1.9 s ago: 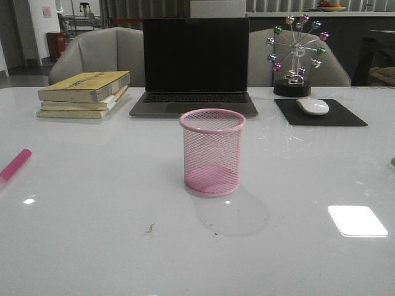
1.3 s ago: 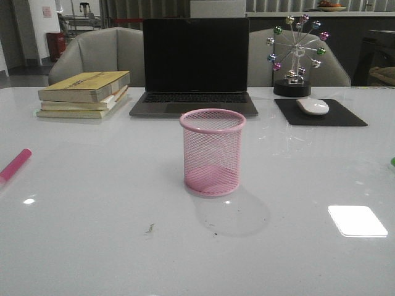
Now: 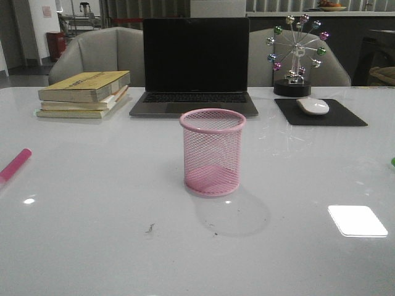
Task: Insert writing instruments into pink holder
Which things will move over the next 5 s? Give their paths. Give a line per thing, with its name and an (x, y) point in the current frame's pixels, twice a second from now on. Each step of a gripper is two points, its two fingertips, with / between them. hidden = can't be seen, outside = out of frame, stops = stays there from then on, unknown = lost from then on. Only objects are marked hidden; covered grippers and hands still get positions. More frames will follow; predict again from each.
green highlighter pen: (394, 162) (394, 162) (394, 162) (394, 162) hidden hidden hidden hidden (380, 70) (319, 94) (258, 118)
robot's right gripper: outside outside outside outside outside outside (394, 174)/outside outside outside outside (199, 52)/(217, 51)

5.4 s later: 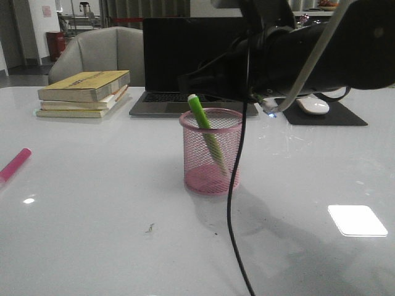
pink highlighter pen: (13, 168) (13, 168) (13, 168) (13, 168) (13, 168) (13, 168) (13, 168) (12, 167) (10, 167) (8, 165) (56, 75)
robot's left gripper: outside outside outside outside outside outside outside (0, 157)/(32, 157) (11, 164)/(35, 163) (15, 158)/(28, 158) (55, 25)/(68, 25)
robot's right gripper: (195, 86)/(222, 82) (230, 7)/(262, 4) outside outside outside stops

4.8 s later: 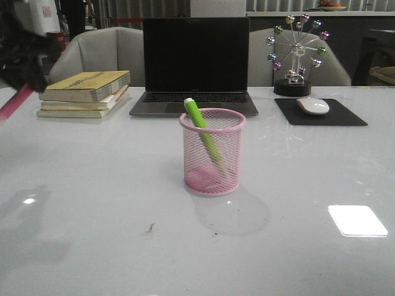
pink highlighter pen: (15, 103) (119, 31) (218, 54) (218, 94) (218, 134) (218, 142) stops
robot's left gripper: (29, 85)/(42, 85) outside (227, 19)/(242, 19) (226, 66)/(245, 68) (227, 72)/(252, 74) (183, 25)/(207, 30) outside outside outside outside outside

